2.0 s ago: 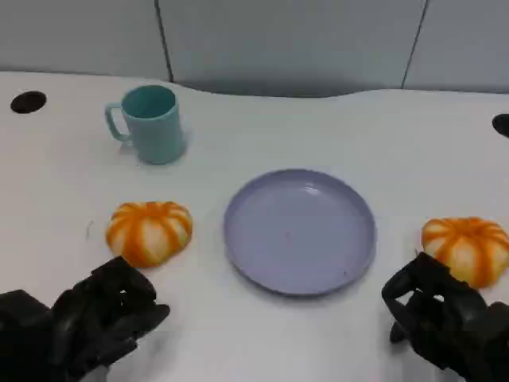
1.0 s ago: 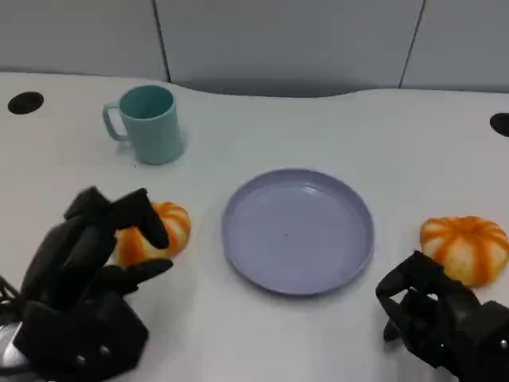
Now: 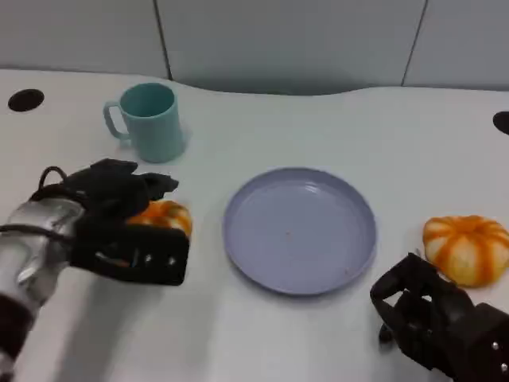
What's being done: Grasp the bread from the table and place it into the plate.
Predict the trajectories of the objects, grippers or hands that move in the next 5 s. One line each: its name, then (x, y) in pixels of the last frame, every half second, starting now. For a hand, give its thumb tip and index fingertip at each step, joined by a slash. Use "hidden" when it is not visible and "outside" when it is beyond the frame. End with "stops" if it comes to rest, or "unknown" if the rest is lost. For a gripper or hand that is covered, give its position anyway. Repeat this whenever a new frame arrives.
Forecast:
orange striped bread bun: (149, 233) (149, 233) (149, 233) (153, 236) (158, 243) (158, 240) (168, 238) (178, 237) (162, 256) (141, 280) (124, 299)
left black robot hand: (151, 253)/(176, 185) (150, 255)/(178, 198) (150, 255)/(177, 201) (159, 256)/(177, 205) (170, 256)/(180, 215) (173, 248)/(176, 216) (210, 223)/(204, 196) (246, 198)/(232, 175) (239, 206)/(239, 167) (222, 222)/(240, 162) (197, 243)/(230, 167)

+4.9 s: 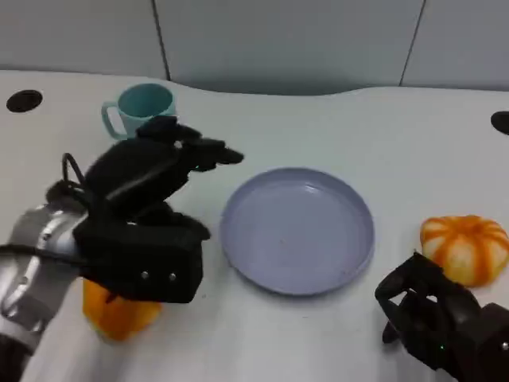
orange striped bread bun: (123, 300) (128, 294) (131, 291) (133, 288) (147, 264) (152, 252) (174, 221) (197, 190) (237, 163) (281, 191) (276, 218)
left black robot hand: (208, 235)/(241, 158) (153, 275)/(187, 202) (131, 298)/(163, 228) (131, 328)/(162, 245) (155, 289)/(167, 219) (168, 271)/(170, 221) (194, 243)/(194, 192) (220, 214)/(219, 163) (260, 191)/(262, 139) (297, 221)/(308, 173) (295, 236)/(323, 161)
right black robot hand: (383, 302)/(379, 294) (380, 304)/(376, 295) (379, 307)/(375, 298) (379, 307)/(375, 298) (380, 308)/(376, 299) (381, 309)/(377, 301) (381, 308)/(377, 300) (380, 307)/(376, 298) (380, 306)/(375, 297) (373, 308)/(369, 299) (368, 311)/(364, 301)

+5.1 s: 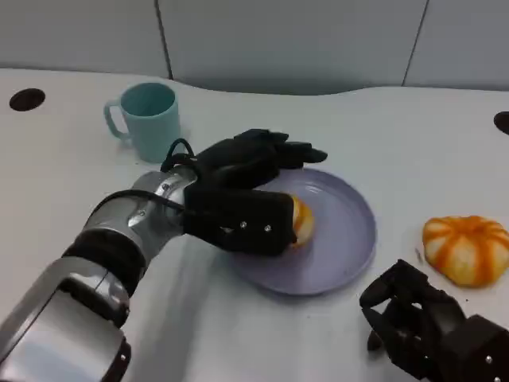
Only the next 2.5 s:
orange striped bread bun: (274, 223) (268, 259) stops
left black robot hand: (293, 238)/(325, 156) (284, 209)/(309, 108) (216, 234)/(242, 143) (146, 262)/(172, 208) (153, 292)/(143, 283) (156, 298)/(144, 288)
right black robot hand: (367, 311)/(363, 302) (367, 311)/(364, 302) (368, 309)/(365, 300) (369, 309)/(366, 300) (375, 308)/(371, 299) (383, 306)/(379, 297)

